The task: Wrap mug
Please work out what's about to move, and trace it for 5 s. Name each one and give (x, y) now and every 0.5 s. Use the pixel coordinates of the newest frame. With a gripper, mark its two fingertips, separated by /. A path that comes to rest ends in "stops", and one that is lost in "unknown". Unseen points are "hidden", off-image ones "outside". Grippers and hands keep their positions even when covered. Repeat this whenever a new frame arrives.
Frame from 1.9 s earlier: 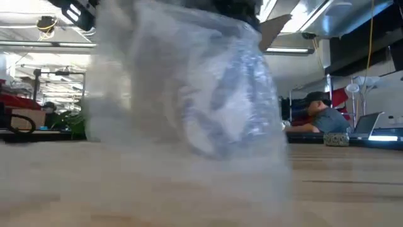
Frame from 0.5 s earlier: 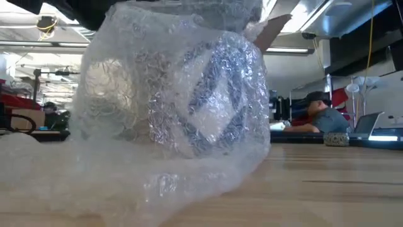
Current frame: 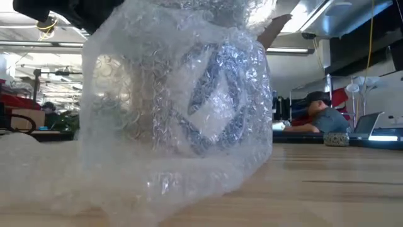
blue and white patterned mug: (210, 98) (210, 98) (210, 98) (210, 98) (210, 98) (211, 98) (215, 99) (220, 99) (216, 99) (219, 99) (221, 100)
clear bubble wrap sheet: (152, 119) (152, 120) (154, 122) (156, 125) (158, 126) (159, 127) (163, 124) stops
left gripper: (151, 35)/(145, 41) (164, 41)/(157, 47) (166, 52)/(159, 58) (168, 63)/(160, 69) (168, 69)/(157, 76) (164, 66)/(147, 77) (169, 56)/(143, 76) (168, 49)/(136, 73) (171, 56)/(146, 74) (163, 73)/(150, 81) (161, 77)/(151, 83)
right gripper: (208, 19)/(227, 16) (208, 28)/(230, 25) (207, 36)/(227, 32) (205, 43)/(225, 40) (205, 47)/(223, 44) (205, 49)/(221, 47) (210, 57)/(223, 55) (216, 68)/(229, 67) (212, 63)/(224, 62) (216, 59)/(227, 58) (217, 58)/(228, 57)

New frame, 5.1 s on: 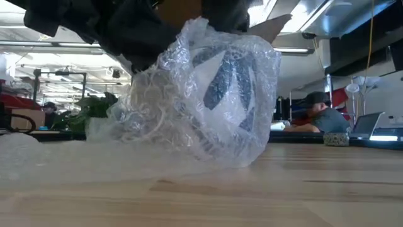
blue and white patterned mug: (221, 100) (220, 100) (222, 100) (223, 100) (225, 100) (226, 100) (225, 100) (221, 99) (226, 99) (235, 100) (238, 100)
clear bubble wrap sheet: (164, 121) (164, 121) (164, 121) (164, 122) (165, 123) (166, 123) (165, 121) (160, 117) (164, 117) (170, 116) (173, 116)
left gripper: (161, 77)/(151, 83) (159, 78)/(150, 84) (165, 71)/(150, 82) (183, 54)/(157, 73) (180, 67)/(157, 84) (179, 70)/(158, 86) (173, 68)/(155, 83) (156, 73)/(148, 79) (156, 74)/(149, 80) (154, 73)/(146, 80) (157, 54)/(127, 71)
right gripper: (217, 58)/(228, 57) (215, 58)/(227, 57) (219, 66)/(230, 65) (217, 64)/(228, 63) (219, 53)/(230, 52) (223, 52)/(234, 51) (220, 55)/(230, 54) (218, 52)/(229, 51) (220, 53)/(231, 52) (229, 52)/(239, 51) (234, 54)/(246, 53)

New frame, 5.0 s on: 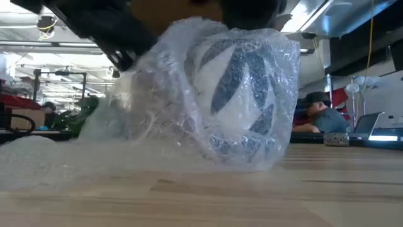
blue and white patterned mug: (238, 100) (239, 100) (237, 100) (227, 99) (227, 99) (227, 99) (227, 99) (226, 99) (225, 99) (221, 99) (220, 99)
clear bubble wrap sheet: (173, 116) (170, 116) (169, 116) (161, 117) (161, 117) (161, 117) (161, 117) (147, 119) (135, 120) (133, 116) (137, 121)
left gripper: (157, 54)/(127, 71) (101, 105)/(93, 111) (69, 81)/(48, 107) (68, 107)/(53, 120) (72, 125)/(65, 131) (64, 131)/(57, 136) (43, 144)/(35, 147) (59, 123)/(51, 128) (79, 100)/(69, 109) (113, 66)/(90, 92) (120, 53)/(92, 88)
right gripper: (234, 54)/(246, 53) (233, 58)/(244, 57) (230, 58)/(242, 57) (223, 58)/(234, 57) (223, 58)/(234, 57) (223, 58)/(234, 57) (223, 58)/(234, 57) (222, 58)/(233, 57) (220, 57)/(231, 55) (218, 50)/(230, 49) (217, 38)/(250, 31)

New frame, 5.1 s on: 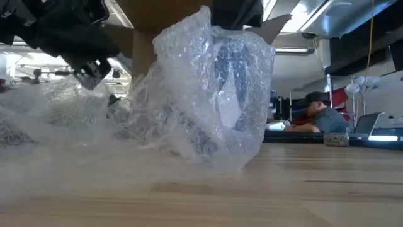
clear bubble wrap sheet: (139, 122) (154, 123) (154, 123) (154, 123) (154, 123) (152, 124) (140, 125) (131, 122) (131, 122) (130, 119) (129, 116)
left gripper: (120, 52)/(92, 88) (101, 29)/(74, 67) (74, 15)/(59, 57) (54, 63)/(32, 86) (31, 130)/(11, 137) (21, 145)/(10, 149) (44, 137)/(34, 143) (94, 105)/(83, 112) (117, 94)/(102, 108) (118, 83)/(94, 107) (117, 73)/(86, 104)
right gripper: (217, 35)/(255, 26) (230, 0)/(269, 25) outside (361, 67)/(394, 85) (364, 59)/(393, 83) (361, 56)/(389, 79) (359, 52)/(385, 75) (345, 43)/(376, 70) (286, 17)/(316, 48) (222, 9)/(242, 29) (171, 17)/(201, 26)

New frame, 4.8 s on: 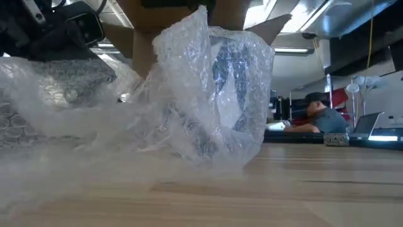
clear bubble wrap sheet: (130, 117) (128, 114) (127, 111) (126, 108) (126, 108) (133, 117) (143, 124) (151, 124) (151, 124) (144, 122) (130, 118)
left gripper: (116, 76)/(85, 106) (118, 69)/(86, 102) (119, 61)/(88, 98) (121, 54)/(89, 93) (120, 55)/(89, 94) (120, 45)/(89, 90) (99, 70)/(66, 94) (55, 110)/(23, 106) (29, 131)/(10, 131) (29, 140)/(18, 144) (89, 127)/(75, 135)
right gripper: (176, 9)/(205, 22) (164, 29)/(196, 33) (152, 49)/(188, 43) (140, 68)/(179, 54) (156, 52)/(184, 45) (144, 39)/(178, 33) (134, 48)/(173, 41) (134, 50)/(173, 43) (133, 48)/(173, 41) stops

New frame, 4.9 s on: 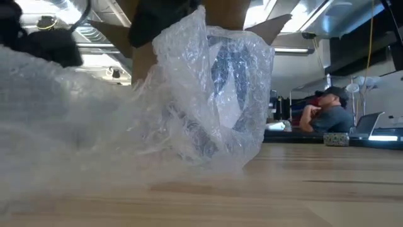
clear bubble wrap sheet: (128, 116) (135, 124) (137, 123) (138, 121) (139, 120) (140, 120) (135, 112) (130, 103) (127, 96) (128, 98) (129, 101)
left gripper: (83, 134)/(71, 140) (115, 98)/(91, 117) (113, 92)/(86, 114) (112, 86)/(82, 111) (101, 92)/(76, 113) (78, 117)/(68, 121) (90, 92)/(75, 108) (100, 71)/(78, 99) (105, 61)/(77, 97) stops
right gripper: (133, 47)/(173, 40) (133, 46)/(173, 40) (133, 56)/(170, 52) (132, 66)/(166, 63) (132, 72)/(163, 69) (135, 71)/(161, 68) (126, 61)/(159, 56) (133, 39)/(166, 36) (168, 8)/(195, 13) (192, 0)/(219, 8) outside

